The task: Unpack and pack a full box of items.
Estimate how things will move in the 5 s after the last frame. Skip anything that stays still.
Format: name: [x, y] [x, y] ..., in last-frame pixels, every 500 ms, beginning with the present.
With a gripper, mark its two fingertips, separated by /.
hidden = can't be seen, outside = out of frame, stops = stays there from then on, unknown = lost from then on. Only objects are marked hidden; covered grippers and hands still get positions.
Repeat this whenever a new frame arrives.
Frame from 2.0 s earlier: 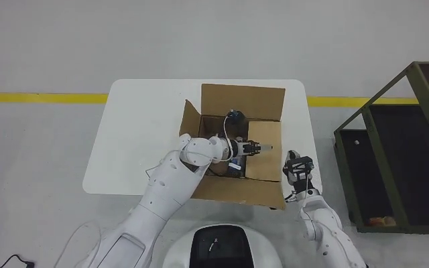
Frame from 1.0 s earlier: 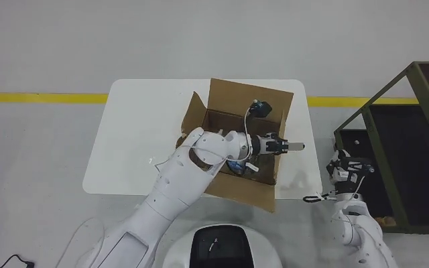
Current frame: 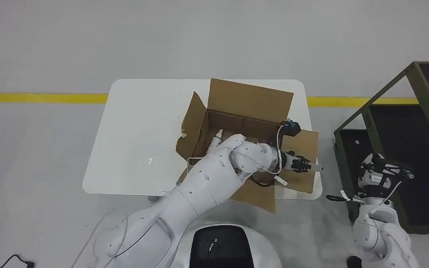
cardboard box: [239, 147] [239, 147] [239, 147] [239, 146] [240, 144] [238, 141] [237, 138] [223, 137] stops
clear bottle with blue label: hidden [237, 155] [237, 155] [238, 155] [238, 154] [238, 151] [237, 149] [221, 148] stops
green-handled wrench: hidden [256, 157] [256, 157] [256, 157] [257, 155] [256, 151] [254, 147] [242, 146] stops
robot's left gripper: [290, 158]/[325, 170] [272, 121]/[308, 140] [228, 108]/[267, 130] [201, 100]/[243, 120] [190, 96]/[234, 114] [188, 97]/[233, 115] [192, 97]/[236, 116] [193, 98]/[237, 116] [200, 99]/[242, 119] stops
robot's right gripper: [370, 153]/[371, 153] [338, 146]/[364, 153] [302, 158]/[327, 156] [287, 160]/[301, 160] [297, 153]/[297, 153] [294, 144]/[294, 144] [295, 138]/[295, 138] [280, 139]/[280, 139] [302, 129]/[321, 134] [326, 132]/[359, 138] [343, 133]/[344, 133]

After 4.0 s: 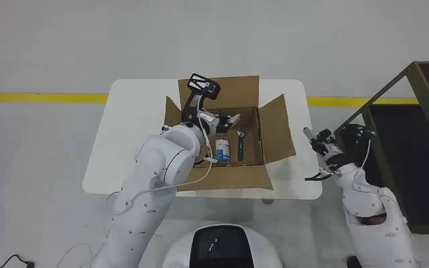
cardboard box: [221, 136] [222, 136] [223, 136] [224, 136] [225, 136] [226, 136] [227, 136] [228, 135] stops
clear bottle with blue label: [223, 147] [223, 147] [224, 147] [225, 147] [226, 147] [227, 147] [228, 147] [229, 147] stops
green-handled wrench: [241, 145] [242, 145] [243, 145] [244, 144] [245, 144] [246, 144] [247, 144] [248, 143] stops
robot's left gripper: [200, 99]/[242, 119] [200, 99]/[242, 119] [200, 99]/[242, 119] [202, 101]/[243, 120] [213, 114]/[250, 131] stops
robot's right gripper: [302, 129]/[321, 134] [326, 132]/[359, 138] [343, 133]/[344, 133] [340, 130]/[341, 130] stops

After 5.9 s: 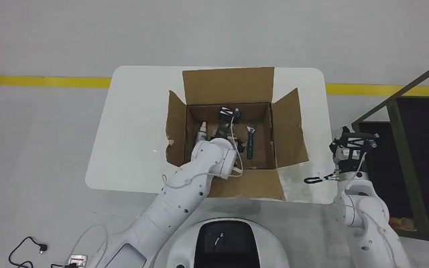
cardboard box: [231, 135] [231, 135] [231, 135] [232, 134] [232, 133] [232, 133] [233, 134] [236, 134] [238, 134] [240, 134] [242, 134]
clear bottle with blue label: hidden hidden hidden [235, 125] [238, 112] [235, 100] [229, 92] [222, 87] [216, 81] [193, 76] [163, 82]
white spray bottle: [200, 138] [200, 138] [201, 138] [201, 137] hidden hidden hidden hidden [210, 140] stops
green-handled wrench: [251, 143] [251, 143] [251, 142] [251, 141] [251, 141] [251, 141] [252, 141] [254, 140] [256, 140] [258, 140] [261, 140]
robot's left gripper: [213, 134]/[249, 146] [212, 139]/[246, 149] [216, 140]/[243, 148] [223, 129]/[238, 133] [228, 107]/[246, 112] [225, 96]/[244, 101] [219, 89]/[237, 93] [201, 73]/[221, 77] [202, 73]/[223, 77] [192, 69]/[213, 74] [145, 76]/[167, 82]
robot's right gripper: [340, 127]/[340, 127] [340, 127]/[340, 127] [340, 127]/[340, 127] [340, 127]/[340, 127] [323, 126]/[359, 125] [311, 131]/[344, 126] [286, 145]/[312, 136] [301, 134]/[302, 134] [305, 131]/[305, 131] [316, 129]/[316, 130] [312, 131]/[312, 131]

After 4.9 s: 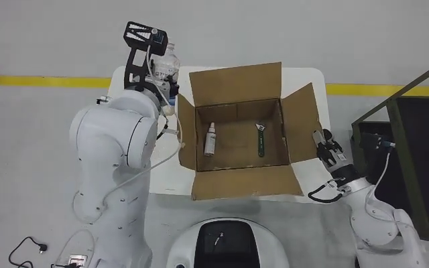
clear bottle with blue label: [166, 74] [151, 115] [154, 131] [155, 140] [156, 150] [154, 161] [156, 164] [160, 166] stops
robot's left gripper: [155, 70]/[177, 76] [140, 110]/[159, 116] [143, 126]/[161, 132] [146, 129]/[162, 137] [145, 146]/[159, 154] [141, 156]/[155, 161] [145, 160]/[160, 163] [153, 162]/[167, 166] [143, 158]/[178, 169] [132, 136]/[175, 149] [139, 93]/[193, 110]
robot's right gripper: [313, 131]/[313, 131] [315, 132]/[316, 132] [317, 133]/[317, 133] [323, 133]/[324, 133] [314, 140]/[314, 140] [319, 137]/[320, 137] [319, 138]/[319, 138] [319, 139]/[319, 139] [319, 139]/[319, 139] [312, 137]/[319, 141] [326, 134]/[340, 144]

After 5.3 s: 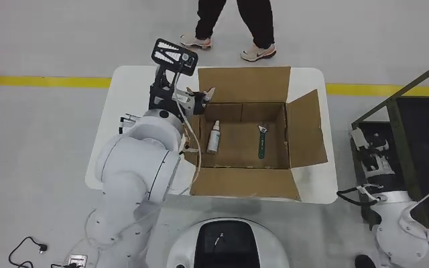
robot's left gripper: [160, 70]/[217, 93] [207, 77]/[260, 106] [208, 78]/[261, 107] [208, 78]/[261, 107] [223, 96]/[269, 125] [225, 121]/[261, 146] [221, 122]/[257, 145] [214, 129]/[249, 145] [212, 130]/[246, 143] [207, 131]/[241, 143] [220, 132]/[255, 143]
robot's right gripper: [352, 130]/[371, 139] [375, 135]/[376, 135] stops

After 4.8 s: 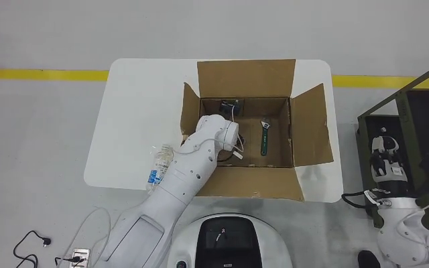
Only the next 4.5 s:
cardboard box: [246, 131] [246, 131] [246, 131] [246, 131] [246, 131] [246, 131] [250, 131] [255, 130] [260, 129] [264, 128]
white spray bottle: hidden hidden hidden hidden [241, 113] [228, 94] [209, 90] [190, 91] [170, 91] [167, 127]
green-handled wrench: [265, 139] [265, 139] [265, 139] [265, 139] [265, 139] [265, 139] [268, 138] [273, 137] [277, 136] [280, 136]
robot's left gripper: [213, 134]/[247, 144] [213, 129]/[247, 142] [217, 136]/[245, 146] [228, 138]/[237, 141] [234, 124]/[244, 128] [222, 105]/[235, 109] [179, 88]/[194, 91] [166, 91]/[181, 93] [164, 102]/[178, 105] [159, 149]/[171, 152]
robot's right gripper: [375, 135]/[376, 136] [374, 135]/[377, 136] [374, 135]/[377, 136] [374, 135]/[377, 136] [368, 133]/[380, 136] [365, 132]/[373, 137] [317, 144]/[328, 145] [327, 140]/[327, 140] [343, 139]/[343, 139] [348, 139]/[349, 139]

